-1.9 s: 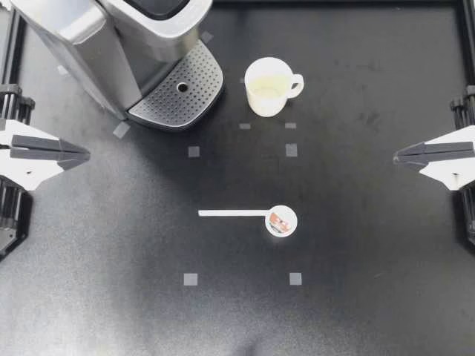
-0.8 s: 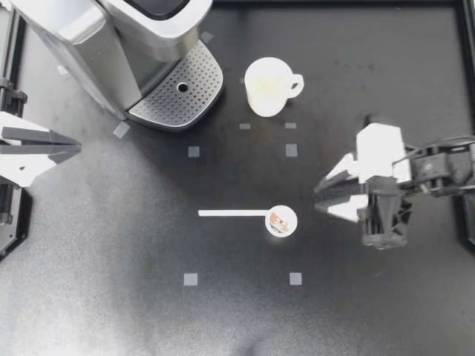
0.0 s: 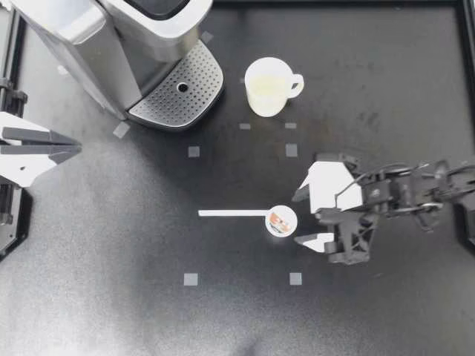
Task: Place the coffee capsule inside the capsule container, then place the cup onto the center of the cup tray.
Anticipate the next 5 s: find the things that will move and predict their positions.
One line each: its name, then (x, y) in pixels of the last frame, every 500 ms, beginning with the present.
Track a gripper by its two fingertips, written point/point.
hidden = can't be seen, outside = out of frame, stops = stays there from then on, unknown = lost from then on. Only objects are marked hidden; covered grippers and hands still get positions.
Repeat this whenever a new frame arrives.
coffee capsule: (281, 221) (281, 221) (281, 221) (281, 222) (277, 215) (283, 210) (285, 210) (286, 210) (286, 210) (286, 208) (282, 202)
silver coffee machine lid: (157, 15) (157, 15) (157, 15) (157, 15) (157, 15) (157, 15) (157, 15) (157, 15) (157, 15) (152, 10) (148, 5)
robot's left gripper: (71, 144)/(71, 152) (71, 144)/(71, 152) (71, 144)/(71, 152) (71, 144)/(71, 152) (133, 139)/(133, 146) (155, 105)/(156, 111) (173, 77)/(174, 82) (179, 71)/(180, 74) (166, 37)/(167, 40) outside/(142, 2) outside
robot's right gripper: (302, 246)/(299, 191) (295, 248)/(292, 194) (287, 248)/(284, 194) (283, 240)/(281, 203) (279, 232)/(278, 196) (286, 226)/(287, 189) (289, 226)/(289, 190) (289, 225)/(289, 189) (289, 225)/(289, 189) (289, 225)/(290, 188) (287, 220)/(287, 182)

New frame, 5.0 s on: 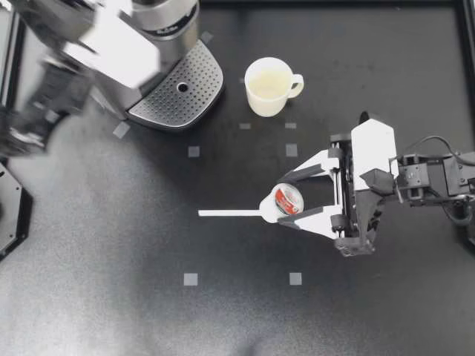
coffee capsule: (282, 202) (275, 200) (262, 165) (243, 90) (219, 41) (202, 15) (194, 12) (188, 13) (186, 15) (183, 15) (181, 15)
silver coffee machine lid: (148, 5) (136, 1) (133, 1) stops
robot's right gripper: (287, 220)/(287, 182) (281, 217)/(282, 179) (277, 211)/(277, 172) (246, 100)/(255, 56) (218, 44)/outside (199, 32)/outside (192, 30)/outside (185, 29)/outside (180, 40)/outside (179, 41)/outside (214, 37)/outside

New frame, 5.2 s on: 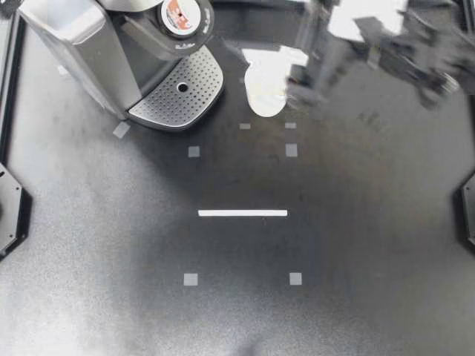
silver coffee machine lid: (131, 1) (131, 1) (151, 9) (154, 11) (157, 14) stops
robot's left gripper: outside outside outside outside (147, 6)/(151, 12) (150, 30)/(155, 36) (129, 91)/(133, 97) (123, 110)/(126, 116) (89, 57)/(93, 64) (64, 34)/(68, 42) (64, 33)/(67, 40)
robot's right gripper: (236, 54)/outside (287, 53)/(303, 2) (304, 52)/(320, 0) (310, 56)/(325, 5) (314, 59)/(329, 9) (318, 72)/(331, 26) (327, 88)/(330, 47) (325, 84)/(322, 47) (316, 90)/(315, 57) (303, 89)/(303, 57) (299, 96)/(298, 66)

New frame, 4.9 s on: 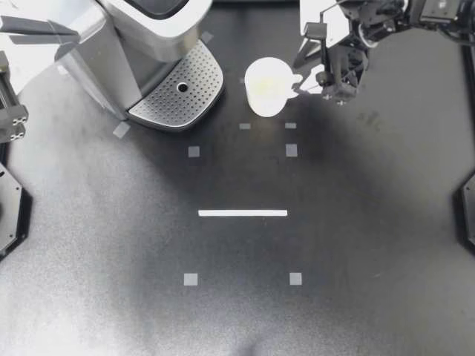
white cup: (271, 87) (271, 87) (269, 85) (240, 78) (211, 74) (194, 71) (186, 75) stops
robot's left gripper: (64, 34)/(68, 41) (64, 33)/(68, 41) (64, 34)/(69, 41) (52, 30)/(56, 37) (52, 30)/(56, 38) (50, 32)/(54, 40) (47, 31)/(51, 39) (47, 31)/(51, 39) (50, 13)/(54, 21) outside outside
robot's right gripper: (299, 94)/(298, 63) (296, 97)/(295, 74) (295, 88)/(295, 83) (266, 81)/(265, 75) (229, 75)/(228, 69) (217, 72)/(217, 67) (212, 77)/(212, 71) (212, 87)/(211, 62) (228, 90)/(228, 57) (267, 87)/(271, 51) (272, 95)/(276, 60)

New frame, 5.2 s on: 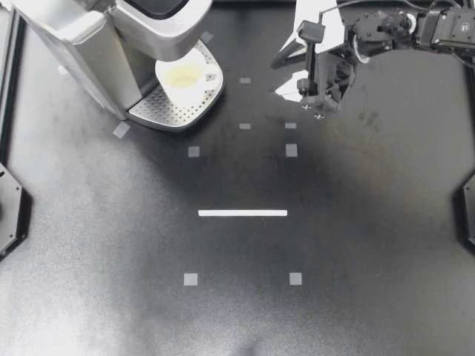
robot's left gripper: outside outside outside outside outside outside outside outside outside outside (166, 45)/(168, 51)
robot's right gripper: (273, 97)/(277, 62) (274, 98)/(278, 64) (274, 99)/(278, 65) (274, 100)/(278, 66) (274, 101)/(278, 66) (273, 100)/(277, 66) (273, 100)/(277, 66) (273, 102)/(277, 68) (273, 102)/(277, 68) (270, 101)/(274, 67) (285, 118)/(286, 89)

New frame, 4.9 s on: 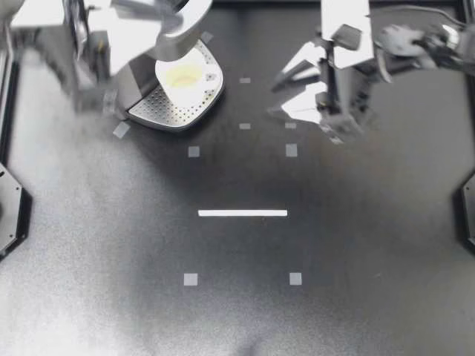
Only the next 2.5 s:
robot's left gripper: (169, 32)/(171, 39) (165, 81)/(166, 87) (164, 114)/(164, 120) (170, 123)/(170, 129) (175, 126)/(176, 132) (172, 122)/(173, 129)
robot's right gripper: (280, 116)/(281, 88) (317, 124)/(319, 89) (319, 150)/(322, 112) (316, 152)/(319, 114) stops

